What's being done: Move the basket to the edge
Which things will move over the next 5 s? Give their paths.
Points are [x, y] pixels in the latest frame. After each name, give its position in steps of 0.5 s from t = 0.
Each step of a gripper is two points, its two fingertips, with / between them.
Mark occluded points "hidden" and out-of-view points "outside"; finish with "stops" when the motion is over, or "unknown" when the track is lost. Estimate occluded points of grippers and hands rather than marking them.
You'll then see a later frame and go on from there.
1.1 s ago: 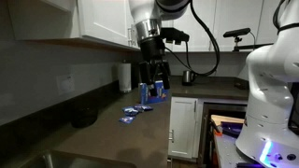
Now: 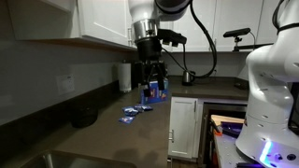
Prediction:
gripper: [161, 90]/[149, 97] [143, 95]/[127, 99] [129, 99]/[112, 100] [119, 100]/[104, 103] [106, 96]/[92, 98] [98, 100]/[83, 105] [99, 100]/[84, 105] [104, 97]/[90, 102] [108, 100]/[94, 103] [105, 104]/[98, 107] [101, 104]/[100, 104]

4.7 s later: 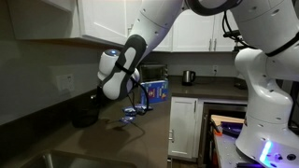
black wire mesh basket: [83, 112] [85, 114] [91, 115] [98, 117] [104, 119] [110, 123] [114, 126] [120, 125] [123, 125] [129, 126] [131, 127]
gripper: [103, 106]/[99, 107] [101, 101]/[100, 101] [106, 101]/[105, 101] [110, 102]/[110, 102] [117, 100]/[116, 100] [121, 104]/[120, 104] [126, 105]/[125, 105] [130, 106]/[130, 106] [133, 106]/[132, 106] [138, 106]/[135, 106] [148, 97]/[141, 98]

